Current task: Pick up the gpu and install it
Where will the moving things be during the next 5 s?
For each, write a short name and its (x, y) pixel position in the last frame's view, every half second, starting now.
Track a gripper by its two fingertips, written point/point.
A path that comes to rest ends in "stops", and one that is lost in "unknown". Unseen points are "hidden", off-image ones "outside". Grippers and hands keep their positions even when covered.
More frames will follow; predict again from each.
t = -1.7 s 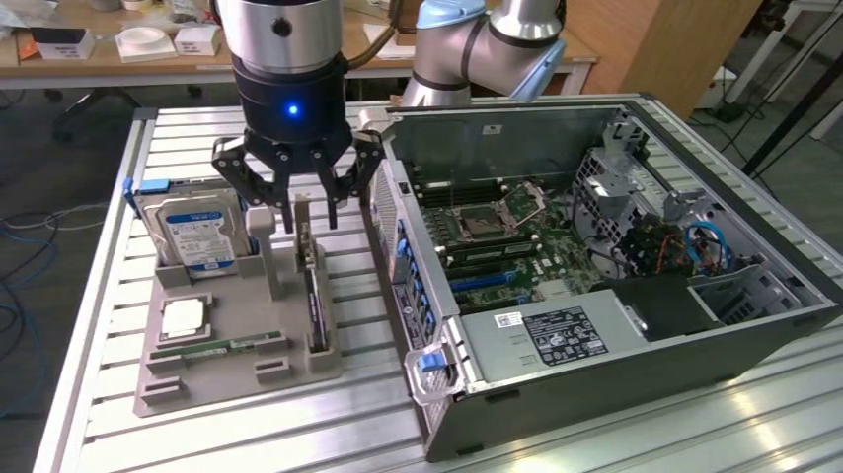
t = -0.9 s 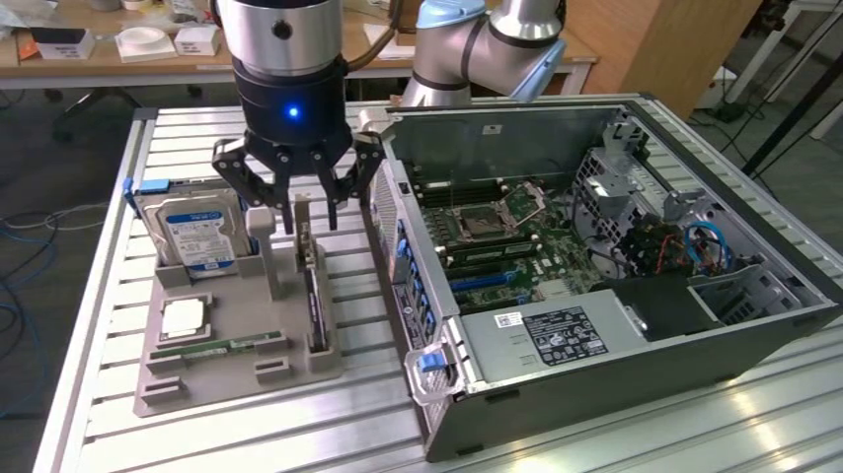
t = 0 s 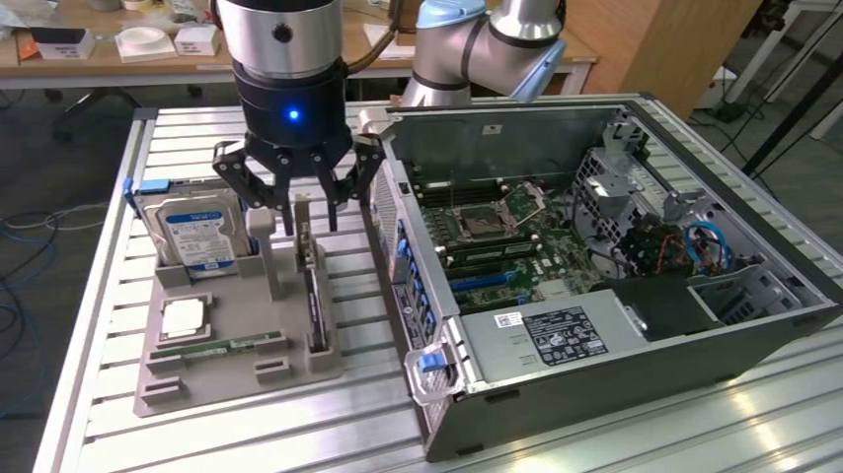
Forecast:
gripper: (331, 227)/(292, 230) (331, 228)/(292, 231) (331, 229)/(293, 232) (331, 231)/(293, 234) (331, 236)/(293, 239) (332, 239)/(294, 242) (332, 239)/(294, 243) (332, 239)/(294, 243) (331, 242)/(294, 245) (328, 246)/(291, 249) (327, 249)/(290, 252)

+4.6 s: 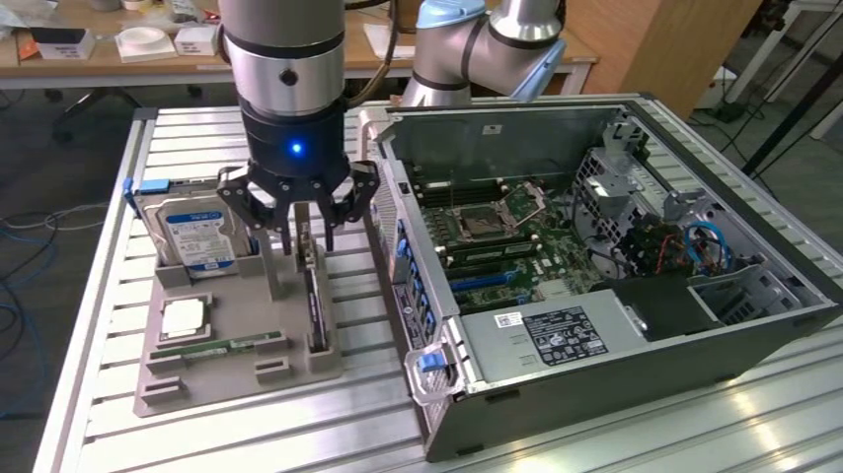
gripper: (327, 247)/(290, 250) (327, 250)/(290, 253) (329, 253)/(292, 256) (330, 257)/(294, 259) (331, 259)/(295, 262) (331, 260)/(295, 263) (331, 261)/(295, 264) (331, 265)/(296, 268) (331, 268)/(296, 272) (331, 272)/(296, 275) (331, 278)/(296, 281)

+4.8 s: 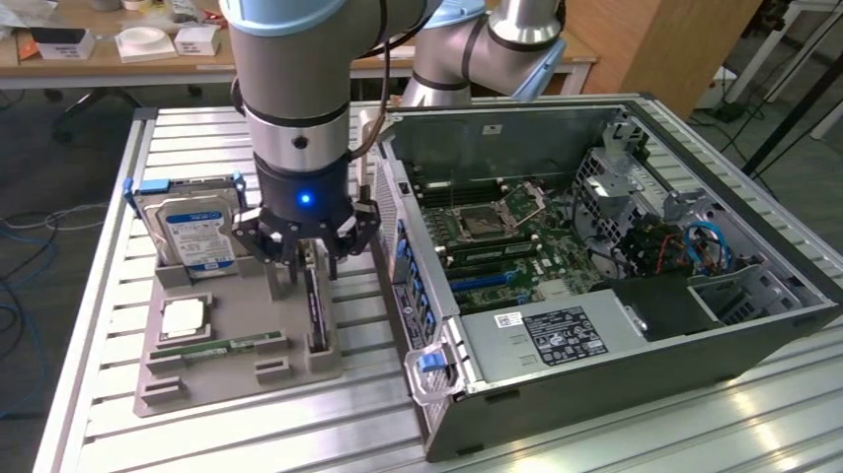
gripper: (331, 275)/(296, 279) (330, 281)/(296, 284) (329, 286)/(295, 289) stops

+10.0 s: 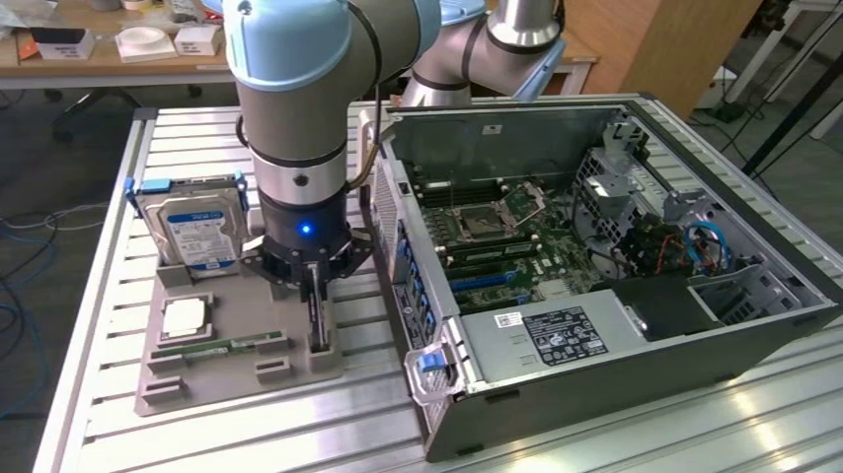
graphics card: (314, 284) (313, 282) (313, 280) (313, 278) (312, 275) (312, 271) (311, 265) (310, 258) (309, 252) stops
gripper: (321, 295)/(307, 297) (322, 295)/(307, 297) (322, 295)/(307, 297) (322, 293)/(307, 294) (321, 288)/(306, 289) (321, 282)/(306, 284) (320, 275)/(304, 277) (319, 267)/(303, 269) (319, 260)/(302, 261) stops

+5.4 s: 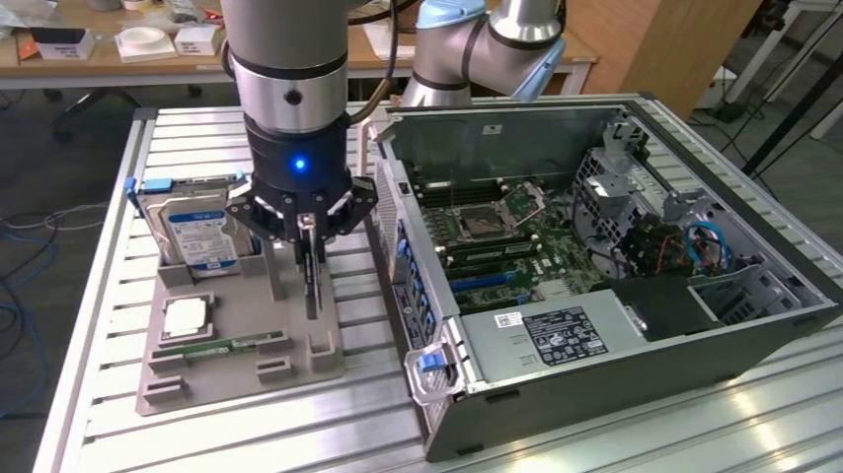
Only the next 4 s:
graphics card: (308, 248) (308, 245) (308, 241) (307, 235) (306, 229) (305, 223) (305, 216) (305, 209) (304, 201)
gripper: (318, 258)/(302, 259) (318, 256)/(302, 258) (318, 252)/(301, 253) (317, 247)/(301, 248) (317, 241)/(300, 242) (316, 235)/(299, 237) (316, 231)/(299, 232) (315, 225)/(298, 226) (314, 216)/(296, 217)

